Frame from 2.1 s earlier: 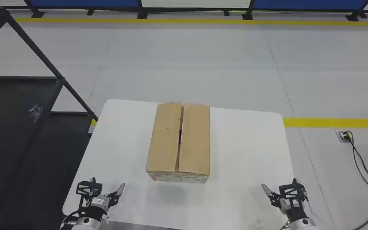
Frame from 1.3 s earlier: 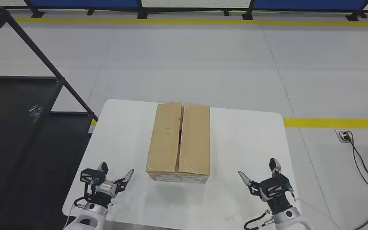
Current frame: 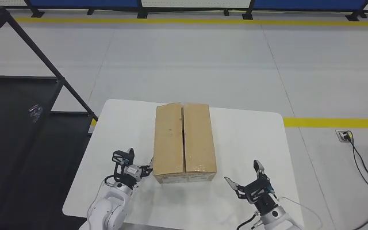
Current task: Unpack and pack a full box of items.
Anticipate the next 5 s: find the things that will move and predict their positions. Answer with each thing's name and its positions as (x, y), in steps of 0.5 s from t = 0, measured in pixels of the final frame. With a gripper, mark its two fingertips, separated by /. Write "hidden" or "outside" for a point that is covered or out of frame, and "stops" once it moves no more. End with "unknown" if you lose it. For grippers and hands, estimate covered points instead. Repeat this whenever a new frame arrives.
brown cardboard box: (184, 144) (188, 144) (193, 144) (195, 144) (196, 143) (199, 141) (199, 141) (199, 141) (199, 141) (200, 140) (202, 138)
robot's left gripper: (129, 149)/(158, 159) (138, 151)/(166, 164) (152, 153)/(180, 170) (155, 160)/(181, 181) (162, 161)/(188, 183) (175, 159)/(200, 183) (149, 155)/(177, 174) (119, 152)/(150, 162) stops
robot's right gripper: (223, 180)/(257, 160) (223, 181)/(257, 162) (222, 186)/(255, 166) (225, 186)/(258, 169) (231, 186)/(266, 171) (236, 187)/(271, 173) (231, 188)/(266, 172) (198, 200)/(229, 178) (196, 184)/(230, 171) (204, 177)/(238, 165) (213, 174)/(246, 162)

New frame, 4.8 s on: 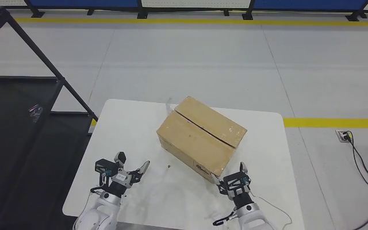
brown cardboard box: (202, 139) (203, 138) (203, 138) (203, 138) (203, 138) (203, 138) (202, 142) (200, 146) stops
robot's right gripper: (209, 175)/(243, 163) (217, 172)/(249, 161) (228, 160)/(260, 154) (228, 151)/(249, 147) (229, 154)/(236, 150) (220, 155)/(228, 150) (214, 154)/(214, 154) (210, 163)/(210, 163) (220, 187)/(240, 164) (215, 192)/(245, 177) (215, 186)/(246, 173)

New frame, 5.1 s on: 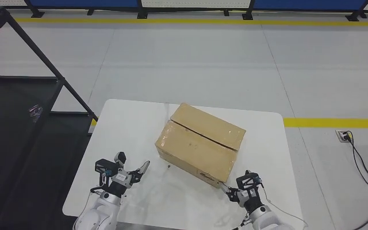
robot's left gripper: (119, 152)/(150, 162) (117, 152)/(147, 161) (113, 139)/(144, 146) (136, 131)/(164, 145) (143, 136)/(170, 153) (133, 139)/(162, 154) (116, 153)/(146, 163) (116, 150)/(145, 158) (119, 140)/(149, 148) (142, 130)/(167, 145) (145, 128)/(170, 143)
robot's right gripper: (217, 184)/(248, 172) (225, 177)/(255, 168) (231, 175)/(255, 163) (246, 166)/(258, 161) (243, 164)/(256, 160) (243, 163)/(255, 158) (243, 165)/(255, 159) (243, 162)/(254, 157) (246, 161)/(256, 156) (258, 166)/(267, 163) (256, 165)/(264, 163)

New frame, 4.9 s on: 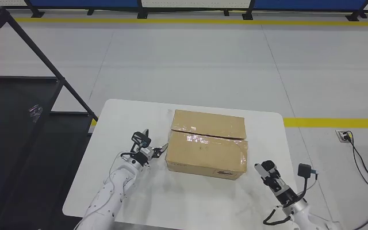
robot's left gripper: (145, 129)/(170, 145) (143, 124)/(170, 137) (135, 125)/(163, 136) (146, 129)/(171, 144) (143, 124)/(170, 136) (134, 121)/(163, 129) (128, 122)/(158, 126) (116, 122)/(148, 124) (108, 132)/(142, 134) (98, 138)/(133, 139) (89, 143)/(124, 143)

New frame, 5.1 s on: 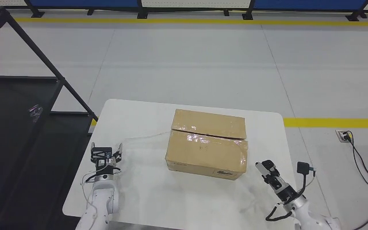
brown cardboard box: (207, 144) (207, 144) (207, 144) (207, 144) (207, 144) (204, 144) (201, 144) (201, 144) (201, 144) (201, 145) (200, 152)
robot's left gripper: (88, 144)/(123, 144) (88, 149)/(122, 148) (117, 142)/(150, 154) (91, 139)/(130, 144) (82, 137)/(121, 140) (77, 139)/(116, 140) (79, 139)/(118, 140) (81, 140)/(119, 141) (82, 138)/(120, 140) (99, 133)/(135, 144) (133, 149)/(159, 175)
robot's right gripper: (257, 164)/(264, 163) (255, 163)/(262, 162) (252, 162)/(260, 161) (249, 152)/(258, 150) (249, 147)/(258, 146) (239, 136)/(245, 138) (240, 136)/(246, 136) (242, 145)/(245, 141) (248, 148)/(241, 141) (245, 189)/(234, 165) (232, 216)/(232, 186)

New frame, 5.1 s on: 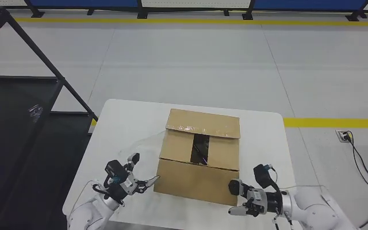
robot's left gripper: (135, 152)/(160, 178) (136, 152)/(161, 176) (136, 152)/(162, 176) (139, 154)/(164, 178) (140, 154)/(166, 179) (138, 154)/(165, 179) (144, 154)/(170, 179) (142, 156)/(168, 180) (139, 153)/(166, 177) (114, 147)/(147, 163) (112, 149)/(145, 165)
robot's right gripper: (230, 214)/(230, 184) (244, 160)/(232, 153) (232, 142)/(226, 149) (232, 121)/(226, 136) (233, 94)/(227, 112) (229, 87)/(227, 104) (227, 80)/(227, 101) (223, 83)/(229, 106) (223, 77)/(221, 99) (195, 114)/(202, 124) (184, 121)/(195, 134)

